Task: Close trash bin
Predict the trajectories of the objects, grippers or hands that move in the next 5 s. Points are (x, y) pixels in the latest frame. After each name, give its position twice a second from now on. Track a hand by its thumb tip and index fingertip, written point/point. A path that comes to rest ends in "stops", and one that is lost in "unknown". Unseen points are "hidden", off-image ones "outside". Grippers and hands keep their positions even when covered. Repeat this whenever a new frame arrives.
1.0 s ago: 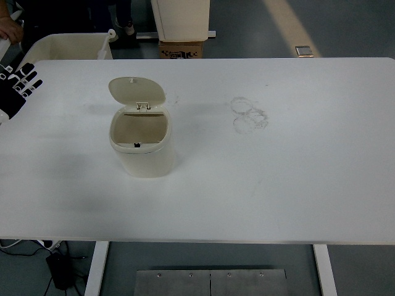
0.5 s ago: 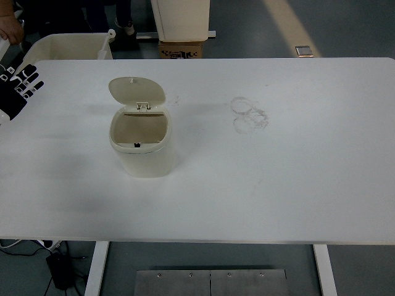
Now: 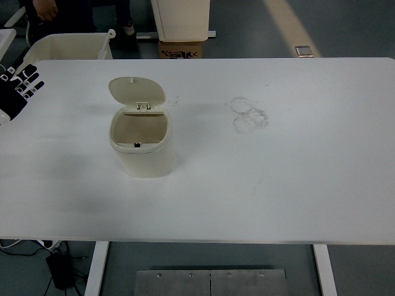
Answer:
cream trash bin lid: (137, 92) (137, 92) (137, 92) (137, 92) (137, 92) (137, 92) (137, 92) (137, 105) (138, 120) (139, 124) (139, 125)
black and white robot hand: (14, 68)/(35, 66) (13, 64)/(35, 63) (25, 42)/(36, 47) outside outside (131, 67)/(125, 50) (139, 84)/(133, 64) (142, 112)/(136, 93) (147, 132)/(143, 112) (152, 140)/(149, 120) (151, 144)/(148, 124)

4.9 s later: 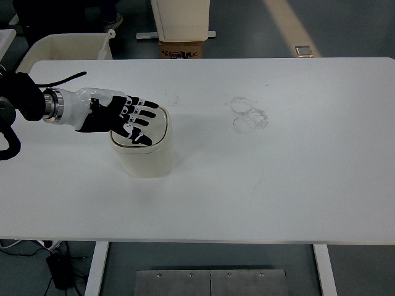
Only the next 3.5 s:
black and white robot hand: (152, 144)/(149, 124) (149, 144)/(146, 124) (144, 121)/(141, 102) (126, 44)/(122, 27) outside outside (0, 49)/(6, 46) (0, 70)/(8, 63)

